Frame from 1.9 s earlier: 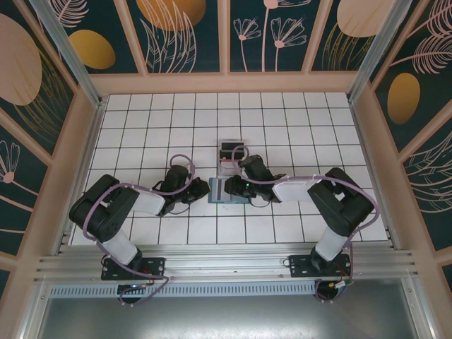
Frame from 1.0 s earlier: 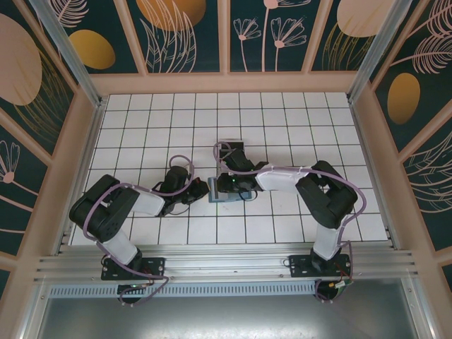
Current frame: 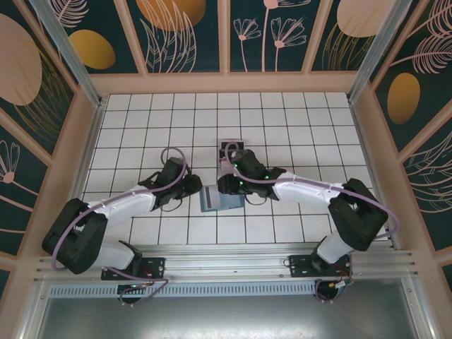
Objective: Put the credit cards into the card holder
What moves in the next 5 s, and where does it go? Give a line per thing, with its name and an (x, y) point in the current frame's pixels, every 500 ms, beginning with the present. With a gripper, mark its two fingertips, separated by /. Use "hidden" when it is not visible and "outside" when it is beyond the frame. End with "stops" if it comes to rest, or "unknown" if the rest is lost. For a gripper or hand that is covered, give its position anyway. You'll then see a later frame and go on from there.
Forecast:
blue card holder: (222, 197) (222, 197) (215, 196) (209, 195) (205, 194) stops
robot's left gripper: (191, 187)/(199, 184) (201, 179)/(204, 178) (197, 206)/(200, 205) (202, 211)/(205, 210) (209, 207)/(214, 205) (203, 181)/(210, 178) (218, 160)/(225, 157) (218, 161)/(225, 159) (219, 159)/(225, 157) (207, 159)/(216, 156) (208, 160)/(217, 157)
robot's right gripper: (220, 186)/(228, 186) (232, 211)/(239, 211) (224, 201)/(232, 201) (212, 188)/(219, 187) (205, 180)/(213, 178) (226, 139)/(240, 137) (237, 144)/(251, 142) (233, 147)/(247, 144) (232, 142)/(245, 139) (234, 143)/(244, 141) (237, 147)/(245, 145)

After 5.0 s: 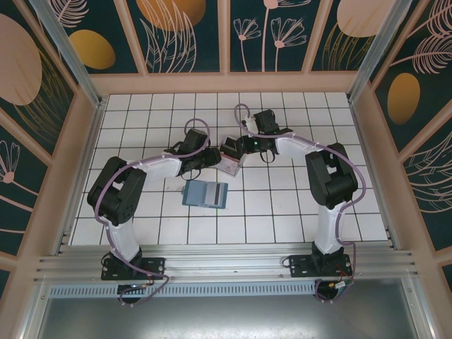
black card: (235, 145) (235, 145) (236, 145) (235, 145) (235, 145) (236, 143) (238, 141) (239, 139) (240, 136) (233, 166) (220, 203)
robot's left gripper: (208, 160)/(217, 157) (209, 161)/(217, 159) (210, 161)/(217, 159) (210, 161)/(217, 159) (210, 161)/(217, 159) (210, 161)/(217, 159) (210, 161)/(217, 159) (210, 161)/(217, 159) (208, 163)/(216, 161) (194, 157)/(204, 154) (178, 183)/(188, 181)
robot's right gripper: (237, 147)/(244, 145) (235, 147)/(245, 145) (236, 143)/(245, 142) (233, 146)/(244, 143) (234, 144)/(244, 142) (238, 139)/(249, 137) (239, 138)/(243, 138) (240, 136)/(241, 136) (242, 131)/(242, 131) (235, 162)/(235, 162) (223, 199)/(223, 199)

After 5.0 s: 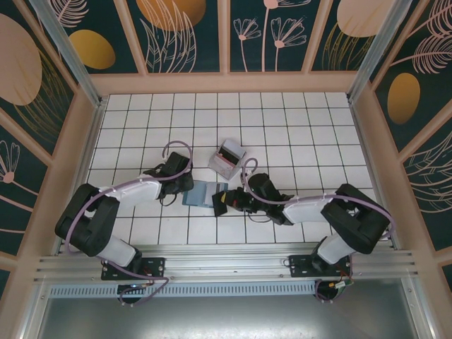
black card: (220, 203) (213, 199) (212, 197) (213, 196) (213, 194) (215, 194) (211, 196) (208, 194) (206, 195) (208, 196) (210, 196)
robot's left gripper: (178, 183)/(188, 181) (181, 188)/(186, 187) (188, 194)/(190, 193) stops
robot's right gripper: (223, 199)/(224, 199) (216, 193)/(216, 194) (214, 190)/(215, 190) (220, 187)/(221, 187) (217, 189)/(218, 190) (219, 189)/(219, 189) (215, 192)/(215, 192) (212, 189)/(212, 189) (210, 190)/(211, 191) (213, 188)/(220, 190) (214, 191)/(221, 192)

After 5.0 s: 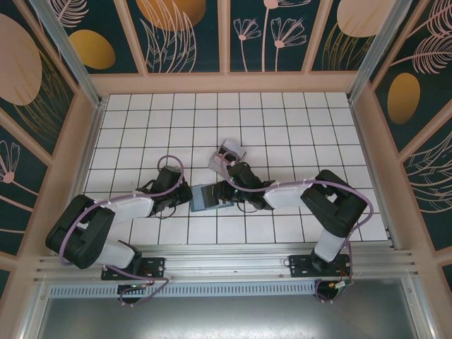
robot's right gripper: (215, 191)/(221, 192) (208, 192)/(214, 193) (213, 193)/(220, 193) (207, 195)/(214, 195) (206, 195)/(213, 194) (203, 215)/(210, 214) (200, 212)/(206, 211) (197, 210)/(204, 210) (204, 195)/(210, 195) (208, 202)/(215, 202) (205, 207)/(212, 207)

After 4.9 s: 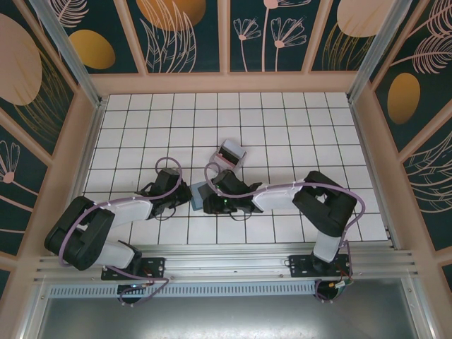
robot's right gripper: (205, 208)/(212, 208) (201, 205)/(208, 205) (196, 202)/(203, 203) (203, 194)/(210, 195) (213, 192)/(220, 192) (208, 195)/(216, 194) (209, 196)/(214, 196) (211, 196)/(212, 196) (217, 198)/(217, 198) (220, 197)/(220, 197) (217, 195)/(217, 195)

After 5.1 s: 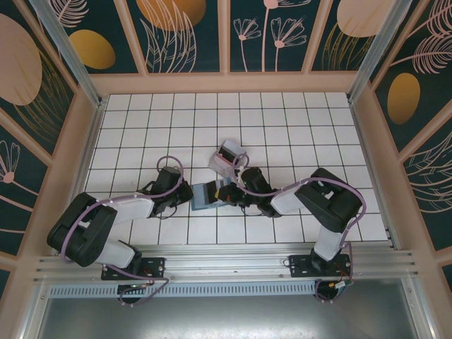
robot's left gripper: (190, 193)/(191, 193) (190, 193)/(191, 193) (190, 193)/(191, 193) (190, 193)/(191, 192) (187, 191)/(192, 189) (200, 190)/(202, 189) (209, 190)/(211, 189) (212, 193)/(214, 193) stops
robot's right gripper: (217, 195)/(217, 195) (212, 197)/(212, 197) (206, 196)/(210, 197) (207, 188)/(216, 189) (221, 188)/(230, 189) (224, 192)/(233, 193) (223, 192)/(232, 194) (222, 193)/(232, 195) (222, 193)/(232, 196) (220, 191)/(230, 194) (219, 191)/(228, 194)

